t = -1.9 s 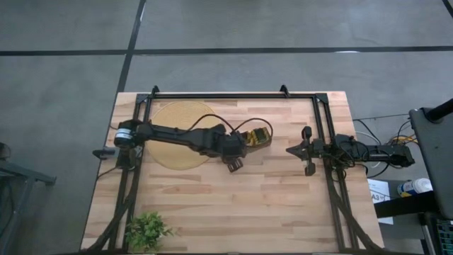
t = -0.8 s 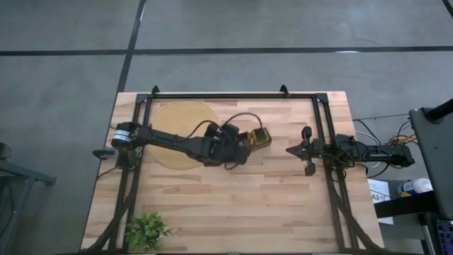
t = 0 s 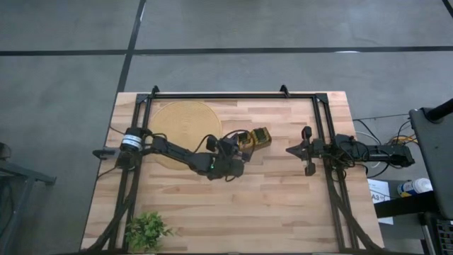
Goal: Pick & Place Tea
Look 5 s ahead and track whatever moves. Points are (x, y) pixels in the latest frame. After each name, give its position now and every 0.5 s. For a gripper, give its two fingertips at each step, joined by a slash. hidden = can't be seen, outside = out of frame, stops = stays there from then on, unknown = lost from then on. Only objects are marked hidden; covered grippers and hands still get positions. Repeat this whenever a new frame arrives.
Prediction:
robot's left gripper: (237, 133)/(237, 133) (237, 137)/(237, 137) (238, 137)/(238, 137) (234, 139)/(234, 139) (233, 163)/(233, 163) (228, 170)/(228, 170) (209, 166)/(209, 166) (197, 160)/(197, 160) (194, 159)/(194, 159) (188, 177)/(188, 177) (185, 172)/(185, 172)

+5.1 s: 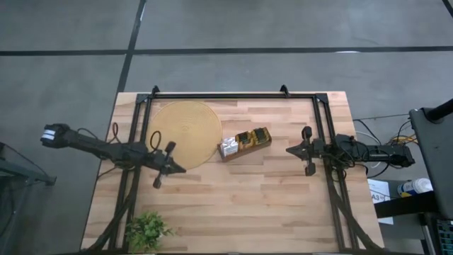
robot's left gripper: (185, 171)/(185, 171) (183, 165)/(183, 165) (180, 166)/(180, 166) (178, 164)/(178, 164) (176, 163)/(176, 163) (176, 162)/(176, 162) (177, 153)/(177, 153) stops

